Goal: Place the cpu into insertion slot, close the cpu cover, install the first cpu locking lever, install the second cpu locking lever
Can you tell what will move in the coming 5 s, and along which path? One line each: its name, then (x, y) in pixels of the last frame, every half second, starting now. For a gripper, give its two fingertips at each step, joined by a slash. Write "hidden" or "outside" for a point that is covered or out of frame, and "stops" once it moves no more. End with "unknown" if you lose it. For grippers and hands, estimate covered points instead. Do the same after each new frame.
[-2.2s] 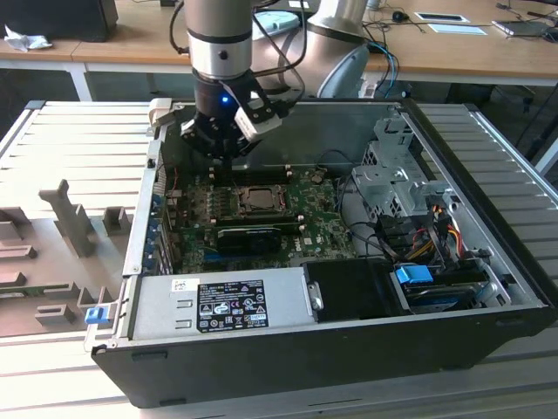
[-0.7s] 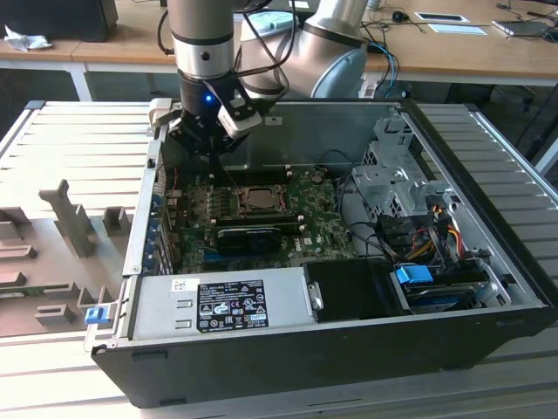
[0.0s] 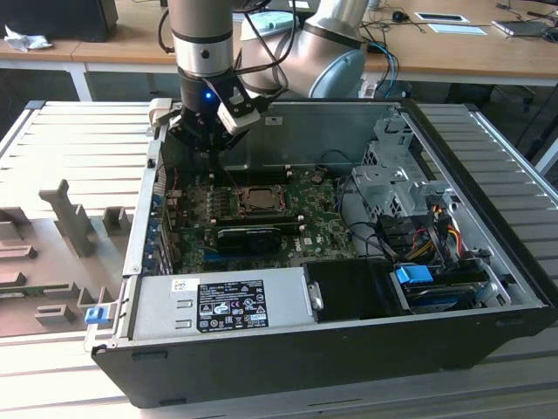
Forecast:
metal cpu locking lever: (231, 175) (231, 175) (232, 175) (234, 175) (239, 176) (245, 177) (251, 178) (256, 179) stops
gripper: (215, 174)/(214, 174) (216, 174)/(215, 174) (219, 174)/(219, 174) (225, 174)/(225, 174) (231, 174)/(230, 174) (236, 174)/(236, 174) (241, 174)/(241, 174) (247, 174)/(246, 174) (251, 174)/(250, 174) (254, 174)/(254, 174) (254, 170)/(254, 170)

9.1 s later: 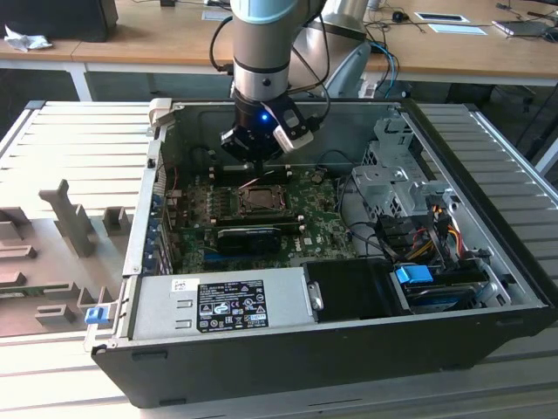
gripper: (258, 180)/(258, 180) (260, 180)/(259, 180) (261, 180)/(261, 180) (264, 181)/(264, 181) (266, 183)/(266, 183) (268, 185)/(267, 185) (269, 186)/(269, 186) (269, 187)/(269, 187) (270, 190)/(269, 190) (269, 190)/(269, 190) (270, 184)/(269, 184)

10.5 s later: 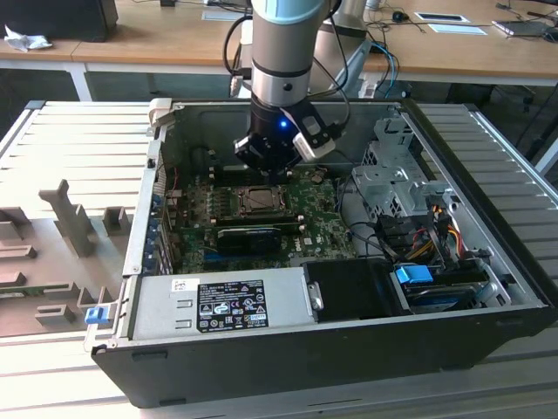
gripper: (273, 191)/(273, 191) (273, 193)/(273, 193) (274, 189)/(273, 189) (274, 194)/(274, 194) (275, 201)/(275, 201) (276, 208)/(275, 208) (272, 209)/(272, 209) (270, 209)/(270, 209) (269, 211)/(268, 211) (256, 214)/(255, 214) (255, 219)/(255, 219)

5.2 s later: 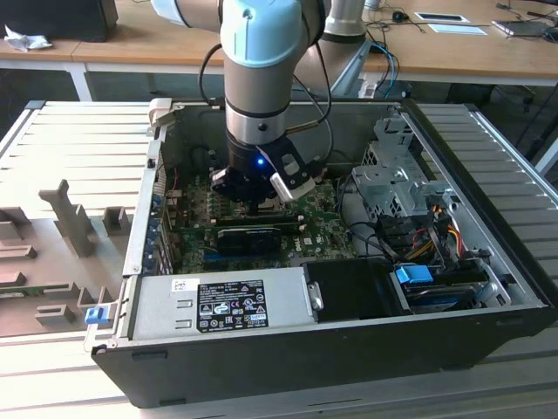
gripper: (255, 220)/(255, 220) (254, 220)/(254, 220) (252, 220)/(251, 220) (246, 222)/(246, 222) (244, 224)/(243, 224) (240, 224)/(239, 224) (240, 223)/(239, 223) (240, 223)/(239, 223) (239, 222)/(238, 222) (238, 217)/(238, 217) (238, 216)/(238, 216)

